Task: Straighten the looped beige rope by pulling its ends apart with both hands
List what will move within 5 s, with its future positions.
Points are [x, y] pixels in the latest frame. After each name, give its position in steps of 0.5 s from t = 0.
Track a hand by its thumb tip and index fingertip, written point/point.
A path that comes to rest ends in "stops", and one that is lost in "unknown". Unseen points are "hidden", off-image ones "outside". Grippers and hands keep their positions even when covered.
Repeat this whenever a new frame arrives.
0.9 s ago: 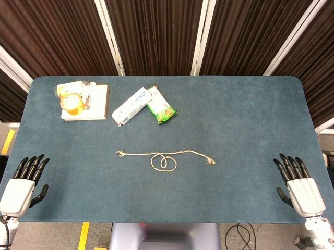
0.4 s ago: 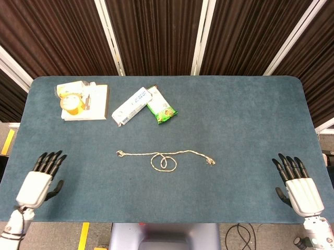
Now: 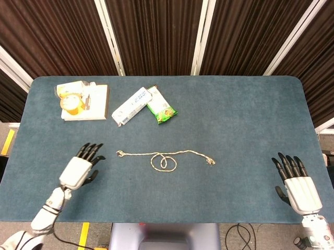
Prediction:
beige rope: [165, 158] [165, 158] [165, 158] [165, 158] [165, 159] [164, 159] [162, 159] [159, 159] [155, 158] stops
left robot hand: [97, 171]/[105, 158] [110, 163]/[115, 154] [122, 157]/[124, 153] [127, 156]/[128, 153] [126, 155]/[128, 153] [123, 154]/[125, 152] [115, 156]/[117, 153] [108, 156]/[110, 153] [104, 154]/[106, 152] stops
right robot hand: [277, 187]/[272, 158] [279, 186]/[275, 157] [279, 185]/[276, 156] [282, 183]/[279, 155] [284, 184]/[281, 155] [282, 184]/[279, 155] [251, 171]/[244, 146] [220, 162]/[214, 151] [208, 163]/[204, 155] [204, 160]/[201, 155] [205, 159]/[203, 156]

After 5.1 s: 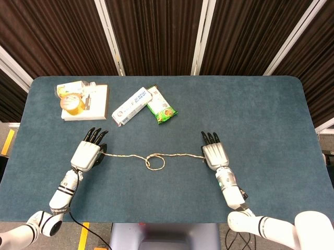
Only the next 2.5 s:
beige rope: [154, 158] [161, 155] [175, 154] [180, 157] [178, 161] [180, 159]
left robot hand: [102, 153]/[104, 151] [94, 155]/[96, 153] [86, 157]/[87, 155] [84, 160]/[86, 158] [88, 161]/[90, 159] [90, 164]/[94, 156]
right robot hand: [205, 159]/[204, 156] [232, 150]/[230, 146] [266, 151]/[265, 148] [274, 155]/[273, 152] [269, 159]/[269, 156] [270, 164]/[267, 155]

